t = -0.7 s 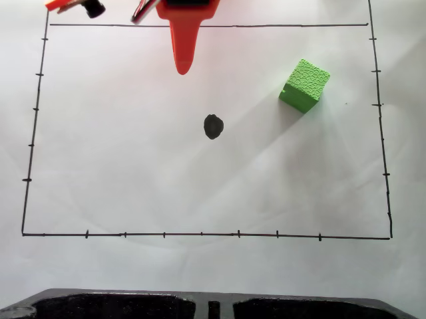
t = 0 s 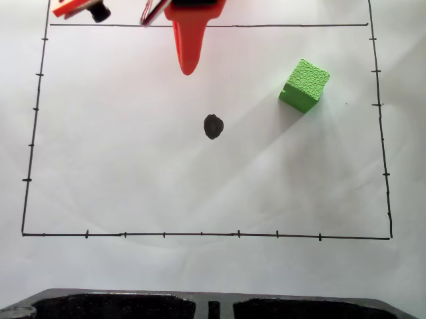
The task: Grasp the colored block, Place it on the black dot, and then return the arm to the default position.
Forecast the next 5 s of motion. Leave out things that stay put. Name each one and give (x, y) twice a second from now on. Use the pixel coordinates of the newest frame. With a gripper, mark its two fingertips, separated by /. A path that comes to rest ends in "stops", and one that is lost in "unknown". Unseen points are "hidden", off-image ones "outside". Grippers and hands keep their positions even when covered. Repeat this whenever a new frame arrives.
green textured block: (304, 86) (304, 86) (304, 86) (304, 86) (304, 86) (304, 86) (304, 86) (304, 86) (304, 86) (298, 90) (293, 95)
orange robot gripper: (188, 74)/(188, 71) (235, 69)/(234, 66) (281, 64)/(280, 61) (318, 64)/(317, 58) (315, 87)/(318, 62) (311, 109)/(320, 66) (306, 114)/(318, 69) (301, 109)/(315, 72) (295, 104)/(311, 75) (290, 106)/(304, 78) (286, 109)/(297, 81)

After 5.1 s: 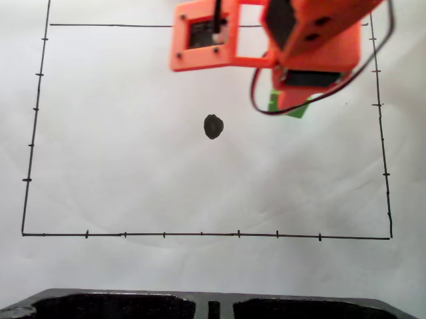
green textured block: (292, 96) (224, 101) (222, 118) (207, 121) stops
orange robot gripper: (285, 110)/(296, 82) (222, 117)/(224, 86) (222, 136)/(219, 104) (207, 142)/(205, 108) (207, 142)/(205, 109) (216, 171)/(205, 107) (233, 140)/(212, 61) (210, 59)/(199, 25) (188, 37)/(188, 33) (188, 59)/(188, 56) (188, 82)/(188, 78)

